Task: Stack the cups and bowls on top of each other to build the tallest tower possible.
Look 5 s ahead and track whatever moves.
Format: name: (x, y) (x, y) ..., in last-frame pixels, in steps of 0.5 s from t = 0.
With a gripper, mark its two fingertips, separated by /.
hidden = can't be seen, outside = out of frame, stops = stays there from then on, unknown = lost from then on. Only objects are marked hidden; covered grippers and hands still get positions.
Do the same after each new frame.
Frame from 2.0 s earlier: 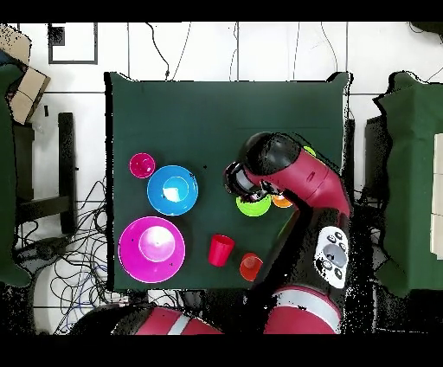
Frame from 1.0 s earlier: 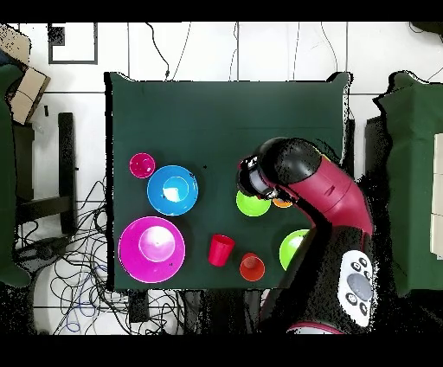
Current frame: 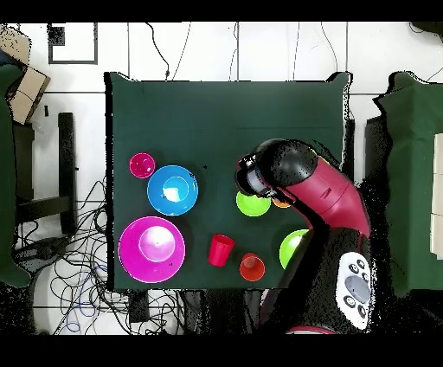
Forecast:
gripper: (253, 172)/(261, 185) (250, 169)/(259, 182) (246, 167)/(255, 179) (242, 167)/(250, 179) (230, 170)/(238, 182) (217, 171)/(225, 183) (214, 170)/(221, 182) (213, 169)/(220, 181) (211, 163)/(219, 175) (200, 157)/(208, 168) (194, 158)/(202, 169)

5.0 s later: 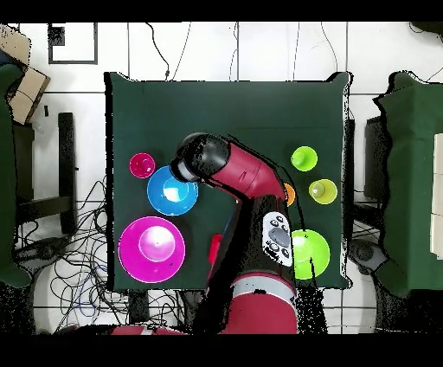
gripper: (194, 159)/(202, 171) (202, 167)/(211, 177) (208, 170)/(218, 179) (196, 170)/(208, 178) (181, 168)/(194, 175) (180, 172)/(192, 178) (183, 178)/(195, 183) (183, 180)/(196, 185) (185, 182)/(197, 187) (186, 183)/(198, 188) (190, 187)/(202, 192)

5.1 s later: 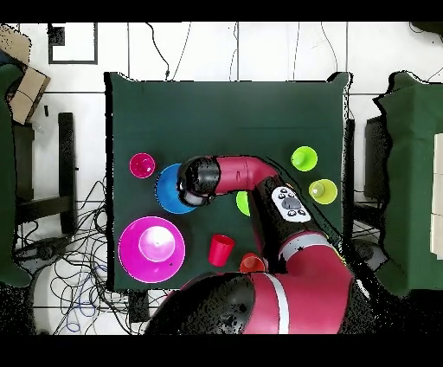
blue bowl: (179, 188) (182, 189) (180, 188) (175, 188) (171, 187) stops
gripper: (191, 188)/(203, 193) (193, 189)/(205, 193) (193, 188)/(205, 193) (193, 187)/(205, 192) (193, 187)/(205, 192) (191, 188)/(202, 192) (187, 187)/(199, 191) (186, 188)/(198, 192) (186, 188)/(198, 192) (190, 188)/(193, 189) (190, 187)/(192, 188)

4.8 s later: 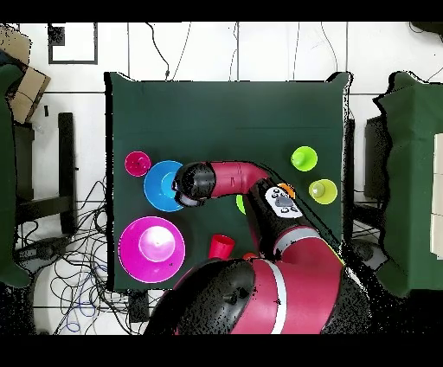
blue bowl: (169, 186) (169, 185) (172, 183) (180, 172) (186, 163) (190, 164) (201, 169) (211, 175) (221, 184) (233, 200) (241, 206)
gripper: (190, 187)/(192, 188) (190, 187)/(192, 188) (194, 187)/(194, 187) (201, 182)/(201, 182) (203, 175)/(203, 175) (206, 177)/(206, 177) (219, 182)/(219, 182) (230, 190)/(230, 190) (238, 200)/(238, 200) (250, 216)/(250, 216) (261, 226)/(261, 226)

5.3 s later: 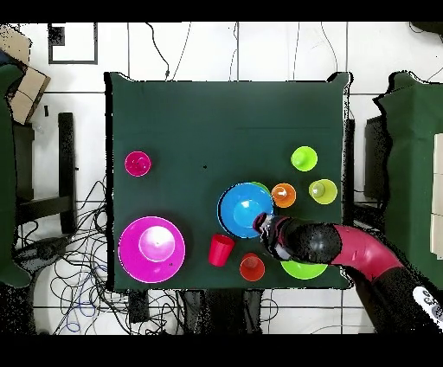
blue bowl: (246, 210) (244, 207) (243, 207) (247, 210) (251, 209) (253, 204) (253, 199) (250, 198) (247, 198) (246, 200) (254, 201)
gripper: (261, 225)/(261, 225) (259, 221)/(259, 221) (260, 219)/(260, 219) (264, 222)/(264, 222) (268, 221)/(268, 221) (270, 214)/(270, 214) (272, 210)/(272, 210) (266, 209)/(266, 209) (263, 209)/(263, 209) (261, 211)/(261, 211) (268, 213)/(268, 213)

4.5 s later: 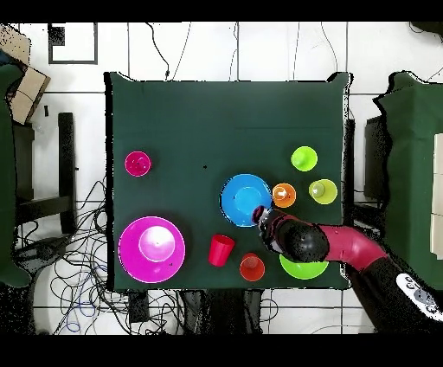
blue bowl: (246, 200) (255, 201) (257, 201) (256, 200) (253, 199) (253, 197) (253, 197) (253, 198) (254, 199) (253, 198) (250, 196)
gripper: (261, 211)/(261, 211) (269, 213)/(269, 213) (273, 213)/(273, 213) (271, 213)/(271, 213) (268, 210)/(268, 210) (268, 209)/(268, 209) (268, 208)/(268, 208) (267, 207)/(269, 208) (263, 204)/(273, 210) (265, 200)/(274, 207) (269, 190)/(279, 198)

